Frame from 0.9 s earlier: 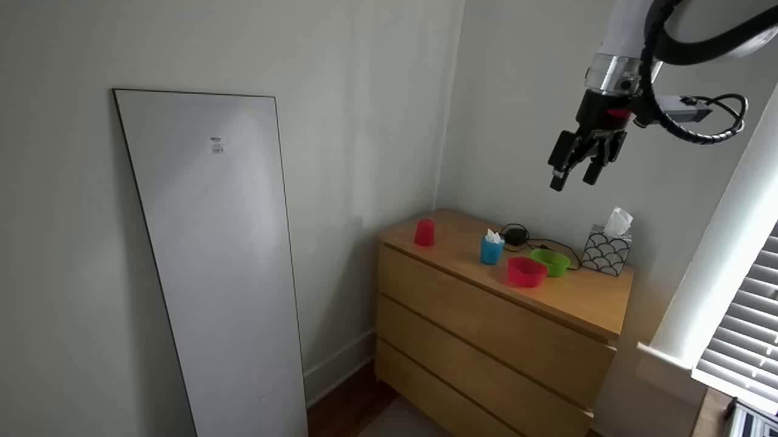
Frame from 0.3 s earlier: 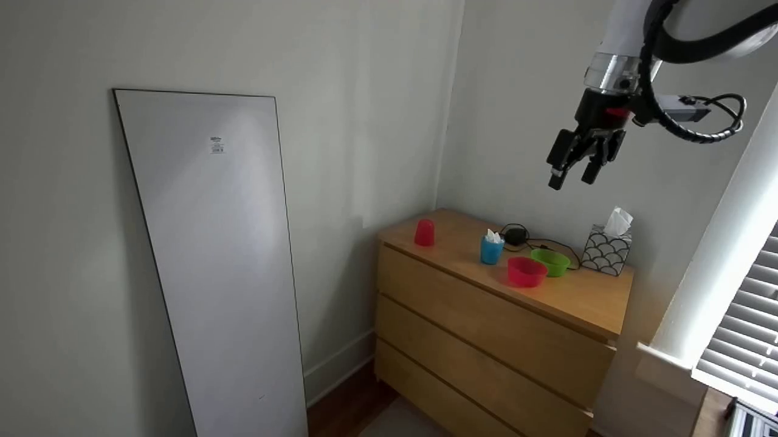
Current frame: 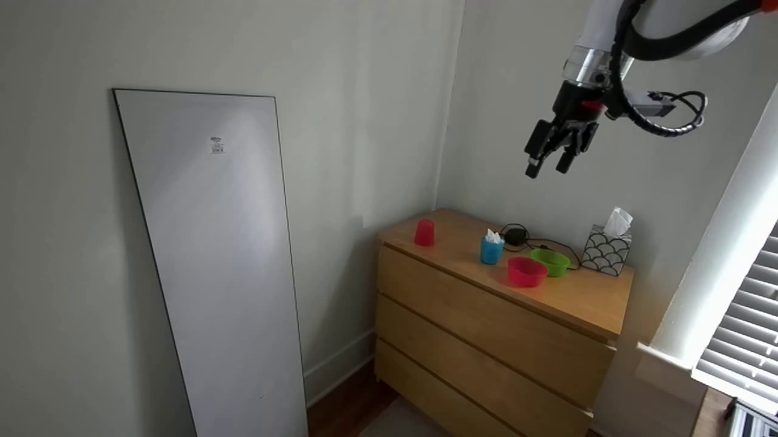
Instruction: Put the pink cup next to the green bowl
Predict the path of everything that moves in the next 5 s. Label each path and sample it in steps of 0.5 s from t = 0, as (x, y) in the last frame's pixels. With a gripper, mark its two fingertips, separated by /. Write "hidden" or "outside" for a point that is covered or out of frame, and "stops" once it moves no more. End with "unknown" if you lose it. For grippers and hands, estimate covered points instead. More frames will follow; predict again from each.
gripper: (560, 171)/(533, 176) (503, 172)/(481, 178) (487, 173)/(470, 181) (484, 172)/(468, 179) (474, 180)/(458, 188) (447, 194)/(435, 206) (434, 200)/(422, 212) (433, 198)/(421, 211) (426, 209)/(412, 221) (421, 212)/(407, 224) (421, 213)/(407, 225)

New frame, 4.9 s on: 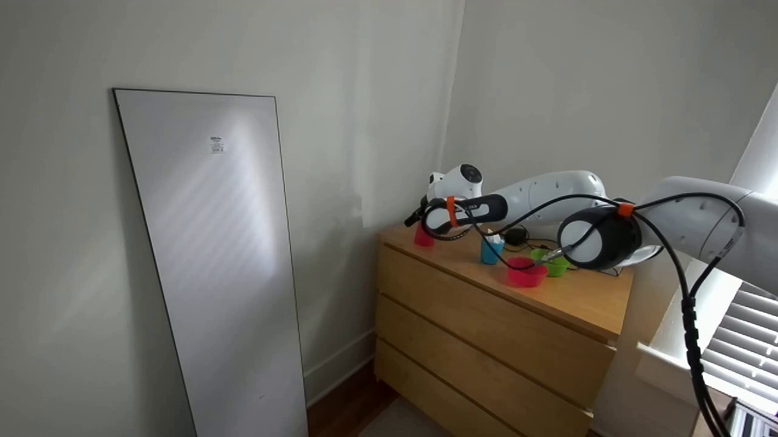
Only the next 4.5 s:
pink cup: (424, 232) (424, 232) (429, 233) (437, 235) (452, 238) (468, 241) (482, 242) (493, 242) stops
gripper: (421, 213)/(407, 225) (423, 215)/(413, 224) (432, 220)/(420, 231) (439, 222)/(428, 232) (454, 225)/(443, 235) (474, 229)/(461, 238) (491, 231)/(476, 237) (504, 232)/(486, 237) (512, 237)/(493, 240) (513, 238)/(493, 240)

